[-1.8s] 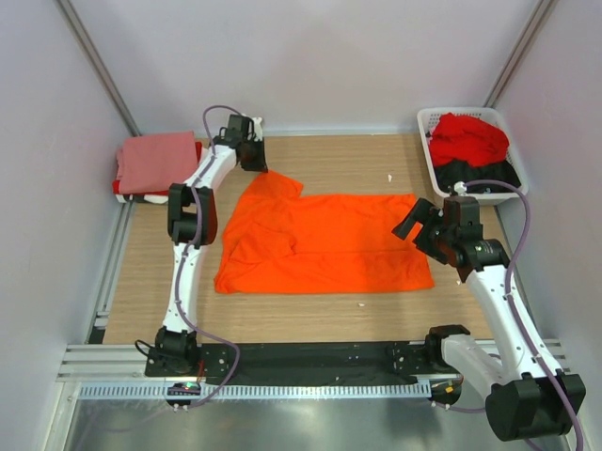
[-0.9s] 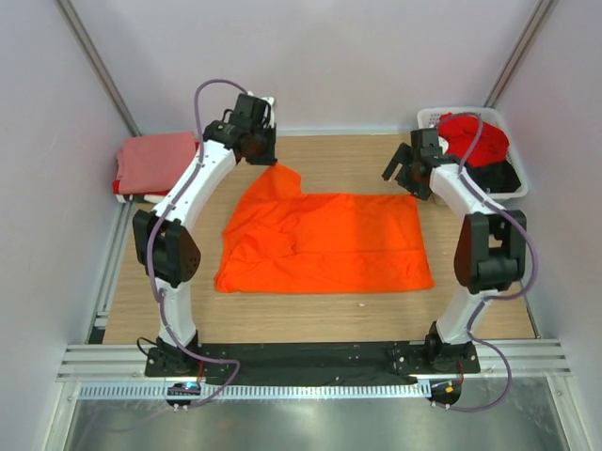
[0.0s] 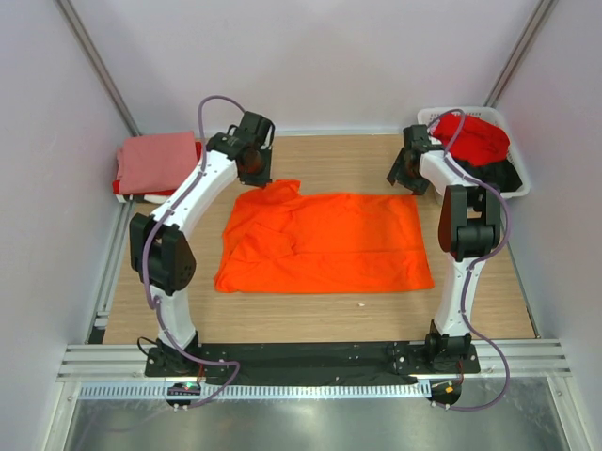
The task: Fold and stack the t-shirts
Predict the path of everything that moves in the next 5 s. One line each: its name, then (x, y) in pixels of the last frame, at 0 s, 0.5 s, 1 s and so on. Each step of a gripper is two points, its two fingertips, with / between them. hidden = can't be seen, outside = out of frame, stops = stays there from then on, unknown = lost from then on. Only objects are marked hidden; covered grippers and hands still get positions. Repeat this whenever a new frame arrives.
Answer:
orange t-shirt: (317, 241) (315, 241) (314, 241) (314, 242) (317, 245) (319, 253) (320, 257) (320, 257) (321, 256) (320, 255) (309, 265)
robot's left gripper: (263, 185)/(263, 185) (249, 180)/(249, 180) (247, 181)/(248, 181) (246, 181)/(246, 181) (249, 195)/(249, 195) (239, 217)/(240, 217) (233, 238)/(234, 238) (213, 250)/(230, 247) (241, 269)/(253, 266) (270, 220)/(281, 218) (293, 171)/(311, 169)
robot's right gripper: (396, 185)/(414, 194) (393, 187)/(411, 195) (403, 192)/(406, 194) (404, 195)/(404, 195) (407, 197)/(407, 198) (414, 217)/(414, 217) (414, 227)/(422, 231) (411, 206)/(438, 221) (374, 229)/(391, 236) (326, 279)/(345, 281) (307, 262)/(336, 262)

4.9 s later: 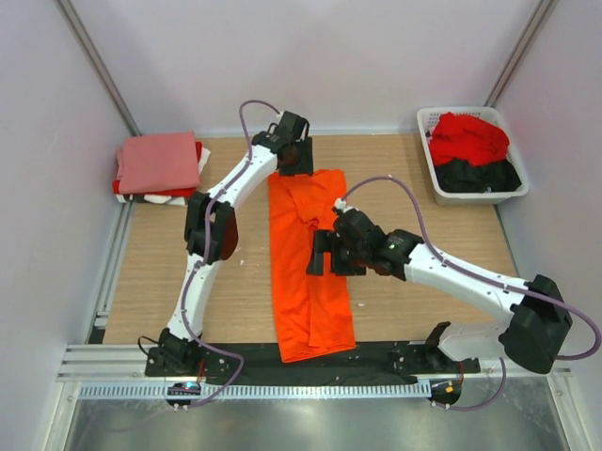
orange t-shirt: (309, 265) (309, 265) (309, 265) (308, 242) (309, 228) stops
robot's left gripper: (295, 175)/(311, 173) (237, 193)/(260, 193) (201, 251)/(225, 251) (198, 252)/(224, 252) (196, 251)/(223, 251) (204, 251)/(229, 249) (247, 287)/(269, 285) (267, 295)/(288, 293) (275, 303)/(290, 302) (289, 301)/(289, 301) (284, 309)/(284, 309)
robot's right gripper: (308, 271)/(337, 271) (316, 205)/(340, 209) (299, 211)/(316, 213) (291, 188)/(309, 191) (290, 169)/(313, 177) (306, 176)/(334, 183) (352, 290)/(376, 295) (340, 291)/(358, 296) (341, 295)/(349, 296) (351, 299)/(351, 299) (353, 301)/(353, 301)

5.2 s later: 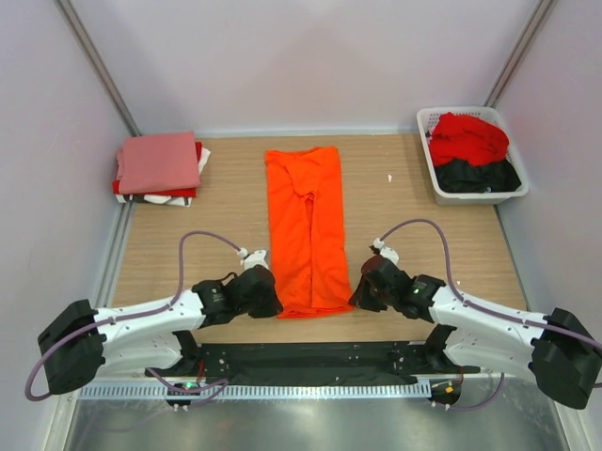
orange t-shirt: (308, 232) (306, 215) (305, 203) (304, 200) stops
robot's left gripper: (281, 307)/(281, 307) (285, 267)/(286, 267) (272, 225)/(272, 225) (274, 213)/(274, 213) (268, 195)/(282, 192) (257, 203)/(274, 199) (256, 240)/(275, 239) (227, 253)/(250, 251) (255, 252)/(277, 248) (261, 249)/(282, 243) (265, 251)/(279, 247)
robot's right gripper: (351, 301)/(352, 301) (342, 259)/(343, 259) (341, 210)/(341, 210) (338, 202)/(338, 202) (327, 188)/(349, 192) (329, 190)/(351, 193) (296, 216)/(312, 216) (306, 180)/(325, 182) (328, 212)/(354, 216) (330, 235)/(346, 239) (331, 238)/(339, 240)

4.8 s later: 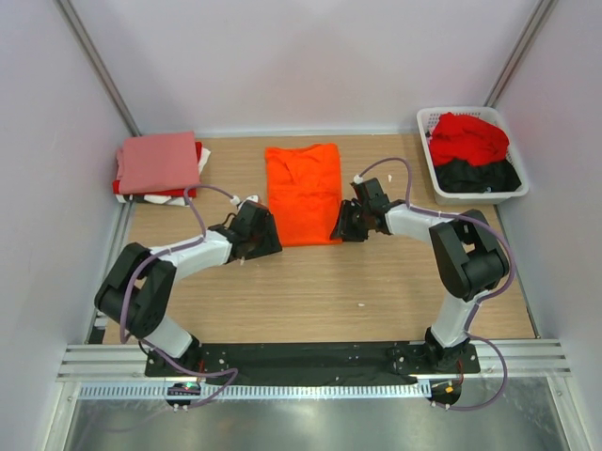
orange t-shirt: (304, 195) (304, 197) (302, 205) (304, 227) (304, 241) (302, 236) (300, 219) (297, 210) stops
robot's left gripper: (263, 252)/(280, 247) (266, 246)/(277, 242) (274, 244)/(274, 244) (279, 285)/(280, 284) (271, 272)/(272, 272) (266, 257)/(267, 257) (262, 207)/(263, 207) (235, 207)/(258, 196) (242, 233)/(261, 220) (258, 216)/(270, 205) (267, 209)/(268, 209)
robot's right gripper: (331, 237)/(340, 240) (330, 238)/(337, 240) (332, 241)/(332, 241) (344, 288)/(344, 288) (345, 260)/(346, 260) (341, 241)/(342, 241) (327, 192)/(331, 193) (330, 198)/(357, 204) (340, 221)/(368, 228) (350, 260)/(376, 266) (351, 267)/(375, 272)

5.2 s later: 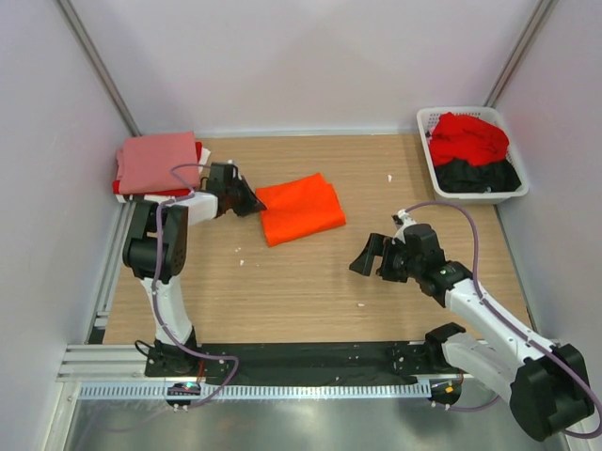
orange t-shirt: (299, 209) (271, 196) (237, 179) (210, 168) (192, 156) (182, 143) (179, 143) (174, 149) (167, 149) (163, 148) (162, 152)
robot's left gripper: (264, 207)/(264, 207) (241, 189)/(242, 189) (222, 152)/(222, 151) (197, 141)/(198, 141) (177, 132)/(177, 131) (170, 117)/(170, 117) (163, 117)/(163, 117) (149, 126)/(149, 125) (140, 119)/(141, 118) (129, 135)/(141, 129) (103, 144)/(128, 129)
robot's right gripper: (351, 266)/(376, 271) (351, 267)/(375, 271) (351, 267)/(375, 270) (350, 268)/(374, 271) (349, 268)/(373, 272) (349, 268)/(372, 272) (348, 268)/(371, 272) (347, 272)/(370, 275) (344, 277)/(367, 282) stops

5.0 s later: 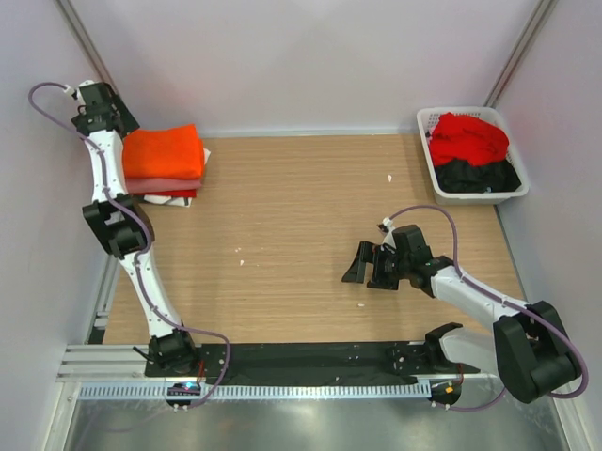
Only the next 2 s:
robot's left gripper: (104, 144)/(129, 128) (87, 155)/(112, 133) (208, 171)/(242, 164) (203, 232)/(239, 233) (203, 232)/(239, 233)
robot's right gripper: (343, 279)/(366, 284) (343, 276)/(365, 281) (343, 275)/(365, 278) (349, 268)/(373, 272) (367, 217)/(395, 223)

